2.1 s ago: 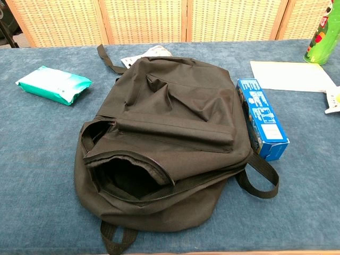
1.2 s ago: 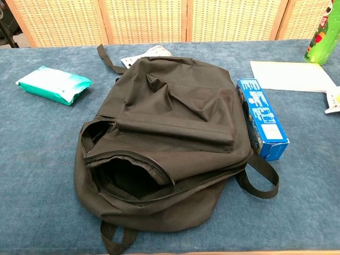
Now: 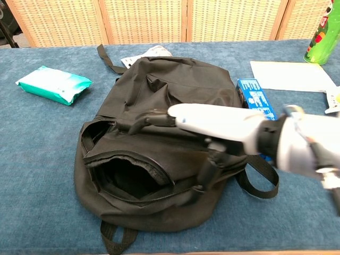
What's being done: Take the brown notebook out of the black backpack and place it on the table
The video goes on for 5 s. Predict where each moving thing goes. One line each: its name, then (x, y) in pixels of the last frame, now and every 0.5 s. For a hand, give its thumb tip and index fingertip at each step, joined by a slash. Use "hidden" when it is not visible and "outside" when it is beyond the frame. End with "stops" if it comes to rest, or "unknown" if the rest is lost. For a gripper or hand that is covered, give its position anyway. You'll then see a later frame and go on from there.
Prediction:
black backpack: (164, 145) (163, 143) (163, 142) (163, 141) (162, 137) (162, 133) stops
left robot hand: outside outside outside outside outside (18, 139)/(50, 77) (61, 155)/(95, 104) (105, 165)/(139, 122) (142, 167)/(174, 129) (154, 171)/(187, 134) (156, 173)/(189, 137)
right robot hand: (176, 205)/(130, 133) (154, 175)/(133, 135) (157, 136)/(148, 112) (171, 102)/(164, 79) (174, 70)/(166, 47) (175, 55)/(167, 33) (173, 53)/(167, 31) (172, 53)/(167, 31) (171, 55)/(166, 33) (167, 56)/(160, 36) (151, 60)/(144, 39)

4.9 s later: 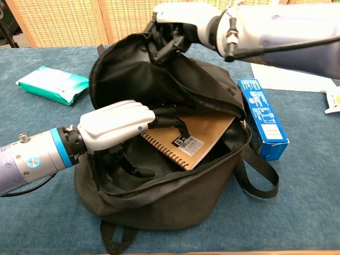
black backpack: (160, 133) (159, 133) (159, 133) (163, 130) (163, 129) (164, 128) (165, 128) (166, 128) (167, 128) (167, 131) (168, 134)
brown spiral notebook: (182, 125) (181, 125) (182, 125) (189, 122) (192, 116) (190, 111) (181, 109) (171, 111) (158, 93) (149, 52) (109, 3)
left robot hand: (154, 173)/(188, 137) (163, 171)/(195, 135) (176, 167)/(206, 131) (190, 161)/(217, 133) (191, 141)/(219, 126) (188, 125)/(212, 115) (168, 107)/(190, 108) (141, 102)/(171, 104) (114, 71)/(144, 66) (85, 5)/(120, 0) outside
right robot hand: (153, 59)/(146, 39) (145, 62)/(138, 41) (146, 64)/(138, 43) (150, 59)/(143, 40) (153, 57)/(144, 37) (158, 55)/(151, 34) (174, 50)/(169, 31) (194, 46)/(190, 29) (213, 51)/(210, 35) (217, 64)/(214, 48) (222, 72)/(218, 53)

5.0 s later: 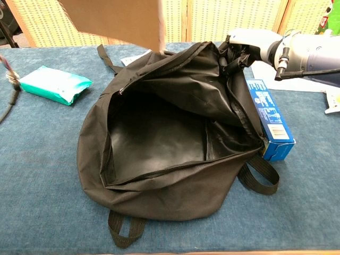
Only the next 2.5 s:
brown spiral notebook: (109, 3) (40, 11) (24, 38) (28, 76) (32, 123) (33, 132)
right robot hand: (222, 72)/(218, 53) (219, 75)/(215, 56) (220, 79)/(214, 60) (219, 80)/(212, 60) (229, 99)/(206, 54) (309, 67)/(261, 17)

